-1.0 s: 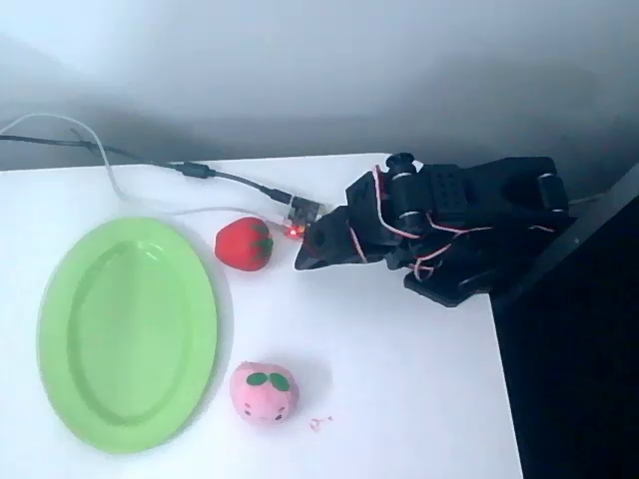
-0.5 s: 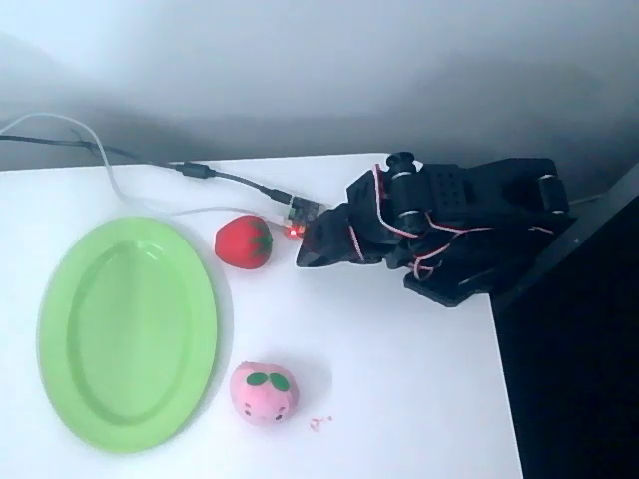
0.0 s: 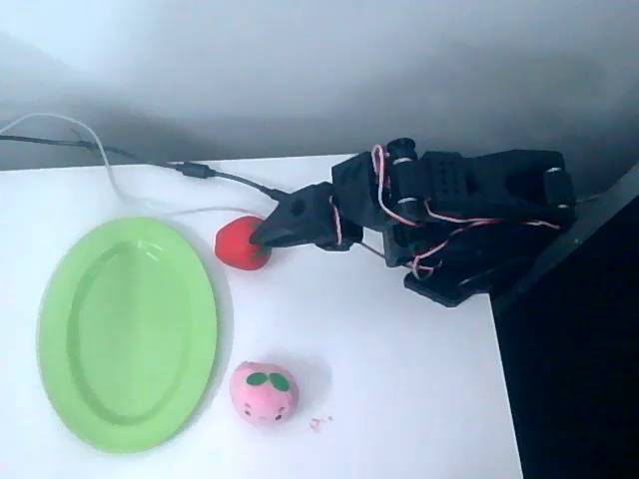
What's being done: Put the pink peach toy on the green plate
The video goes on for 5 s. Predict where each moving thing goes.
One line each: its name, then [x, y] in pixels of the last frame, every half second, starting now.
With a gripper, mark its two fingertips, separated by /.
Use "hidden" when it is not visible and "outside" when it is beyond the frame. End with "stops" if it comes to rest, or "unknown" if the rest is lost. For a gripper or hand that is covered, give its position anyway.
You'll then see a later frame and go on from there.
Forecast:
pink peach toy: [264, 393] [264, 393] [264, 393] [264, 393] [246, 385] [229, 376] [201, 356] [145, 308] [148, 320] [152, 318] [156, 316]
gripper: [229, 227]/[229, 227] [198, 258]/[253, 293] [228, 414]/[310, 424] [229, 458]/[320, 453] outside outside [122, 352]/[132, 353] [84, 310]/[94, 310] [78, 328]/[99, 327] [78, 327]/[156, 321] [65, 221]/[94, 232]

